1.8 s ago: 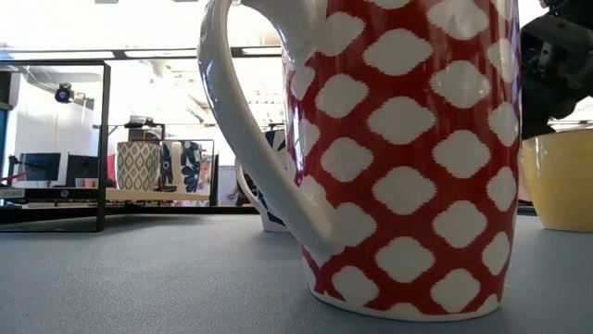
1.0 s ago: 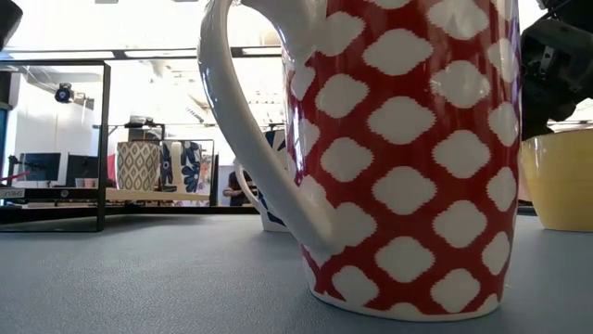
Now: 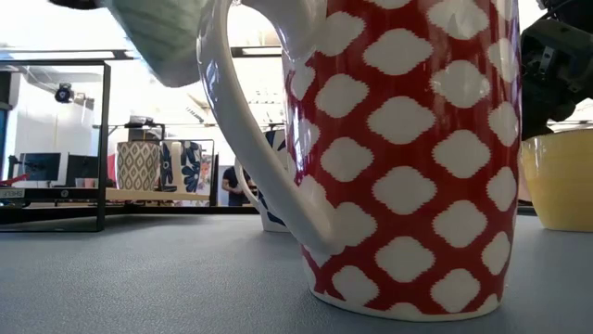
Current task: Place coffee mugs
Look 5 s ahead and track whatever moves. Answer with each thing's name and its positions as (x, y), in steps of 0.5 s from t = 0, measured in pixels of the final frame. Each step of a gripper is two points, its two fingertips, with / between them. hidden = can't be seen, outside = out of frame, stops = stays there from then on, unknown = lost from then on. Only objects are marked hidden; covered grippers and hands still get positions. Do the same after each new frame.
green patterned mug: (159, 24) (196, 73) (160, 125) (133, 147) (124, 154) (116, 159) stops
robot's left gripper: (148, 15)/(148, 14) (186, 72)/(186, 71) (148, 114)/(148, 114) (119, 136)/(119, 136) (112, 139)/(113, 139) (94, 141)/(95, 141) (94, 145)/(95, 145) (93, 148)/(98, 149) (86, 145)/(93, 147) (95, 130)/(102, 130) (133, 116)/(142, 116)

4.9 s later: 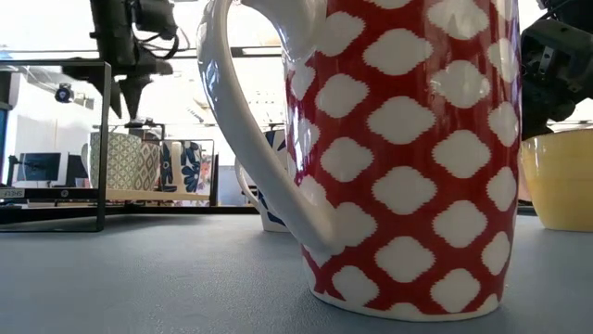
white mug with blue leaves: (284, 180) (284, 180) (284, 180) (284, 180) (284, 180) (287, 182) (257, 160) (217, 156) (176, 158) (161, 160) (163, 161)
robot's left gripper: (123, 119)/(132, 119) (174, 119)/(181, 117) (214, 119)/(212, 117) (272, 95)/(265, 95) (279, 134)/(272, 137) (289, 146)/(289, 146) (260, 131)/(260, 131) (206, 116)/(206, 116) (175, 135)/(175, 136) (177, 139)/(177, 139) (178, 141)/(178, 141)

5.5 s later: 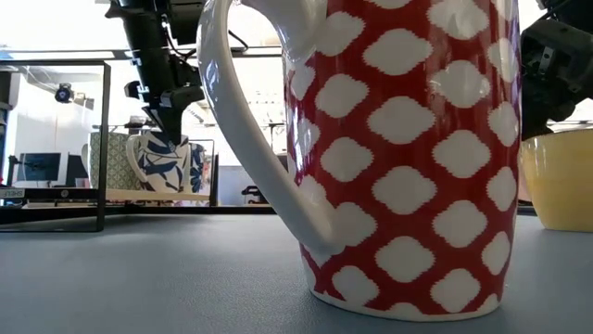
pink floral mug: hidden hidden hidden hidden hidden hidden hidden (328, 161) (275, 151) (187, 133) (112, 130)
robot's left gripper: (177, 142)/(177, 142) (173, 142)/(176, 143) (171, 137)/(174, 138) (201, 92)/(205, 91) (247, 90)/(252, 84) (293, 113)/(306, 104) (314, 139)/(328, 130) (330, 157)/(333, 156) (291, 124)/(292, 124) (203, 115)/(203, 114) (109, 120)/(109, 120)

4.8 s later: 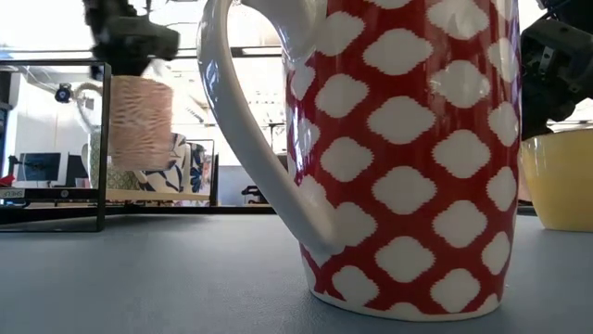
pink floral mug: (134, 122) (85, 141) (79, 153) stops
robot's left gripper: (139, 118)/(140, 117) (81, 128)/(82, 128) (69, 139)/(70, 139) (61, 139)/(63, 139) (58, 136)/(67, 138) (58, 119)/(70, 121) (112, 104)/(122, 103) (173, 91)/(182, 89) (222, 93)/(232, 88) (248, 98)/(258, 91) (260, 93)/(265, 82)

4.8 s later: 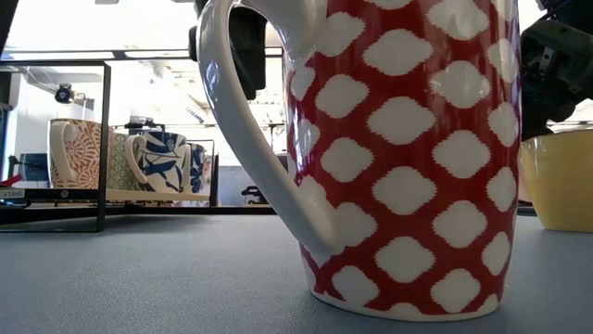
red and white lattice mug: (389, 139) (389, 139) (389, 139) (383, 119) (377, 100) (272, 122) (213, 140) (186, 138) (152, 130) (91, 125) (53, 133)
robot's left gripper: (251, 97)/(257, 88) (279, 79)/(287, 59) (317, 41)/(333, 6) (325, 114)/(343, 90) (338, 101)/(339, 99) (268, 100)/(269, 100) (228, 122)/(229, 121) (196, 119)/(196, 119) (157, 114)/(157, 114) (100, 119)/(101, 119) (62, 124)/(62, 123)

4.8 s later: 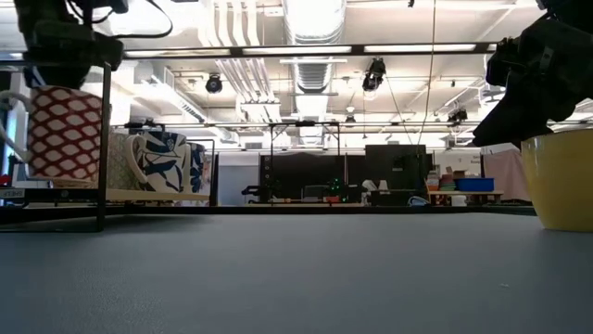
red and white lattice mug: (63, 134) (39, 133) (25, 135) (25, 140) stops
robot's left gripper: (76, 124)/(76, 124) (49, 124)/(49, 123) (33, 122)/(33, 121) (31, 126)/(31, 126) (31, 122)/(34, 119) (34, 106)/(38, 103) (101, 71)/(104, 66) (155, 52)/(158, 46) (191, 55)/(195, 49) (206, 44)/(209, 38) (205, 29)/(208, 24)
robot's right gripper: (479, 147)/(479, 152) (479, 147)/(479, 152) (479, 147)/(479, 152) (479, 147)/(479, 152) (479, 147)/(479, 152) (479, 147)/(479, 152) (479, 147)/(479, 152) (479, 147)/(479, 152) (479, 147)/(479, 152) (456, 131)/(458, 136) (451, 120)/(451, 125)

